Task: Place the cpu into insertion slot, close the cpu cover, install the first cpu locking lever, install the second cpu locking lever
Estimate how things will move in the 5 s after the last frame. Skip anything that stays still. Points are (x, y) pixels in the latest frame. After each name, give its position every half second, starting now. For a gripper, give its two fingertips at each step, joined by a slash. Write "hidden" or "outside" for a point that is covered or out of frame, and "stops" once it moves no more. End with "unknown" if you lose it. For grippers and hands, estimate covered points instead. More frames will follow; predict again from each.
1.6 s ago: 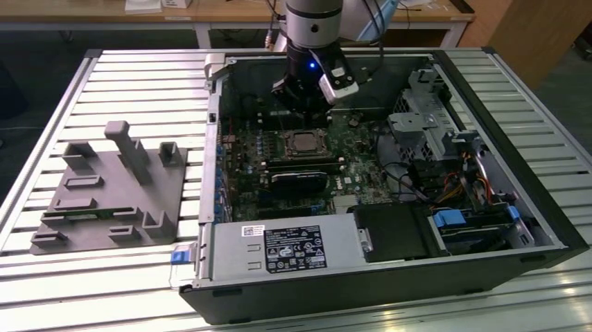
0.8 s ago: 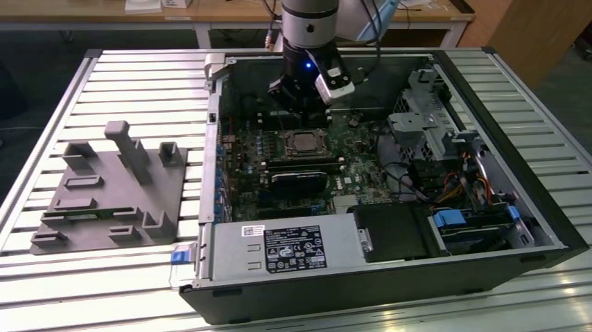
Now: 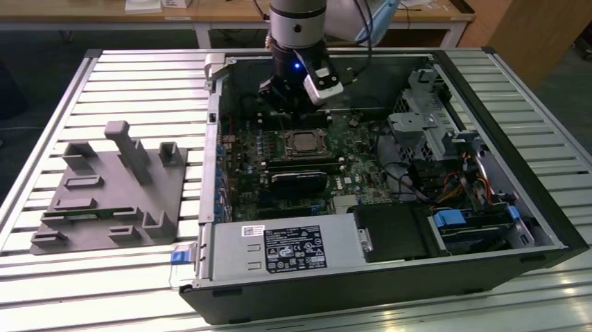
metal cpu locking lever: (274, 122) (274, 122) (274, 122) (274, 122) (275, 121) (278, 120) (282, 120) (287, 121) (293, 122) (298, 123) (300, 124)
gripper: (296, 130)/(296, 130) (290, 130)/(290, 130) (283, 131)/(283, 131) (278, 130)/(277, 130) (274, 125)/(274, 125) (272, 119)/(271, 119) (271, 115)/(270, 115) (271, 115)/(271, 115) (278, 114)/(278, 114) (289, 114)/(288, 114) (297, 114)/(296, 114)

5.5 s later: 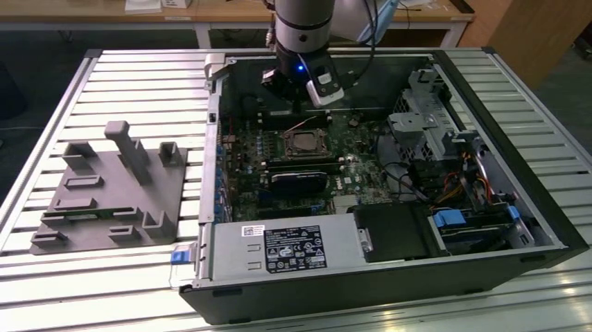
gripper: (297, 114)/(297, 114) (299, 115)/(299, 115) (302, 116)/(301, 116) (304, 117)/(304, 117) (305, 119)/(305, 119) (306, 121)/(306, 121) stops

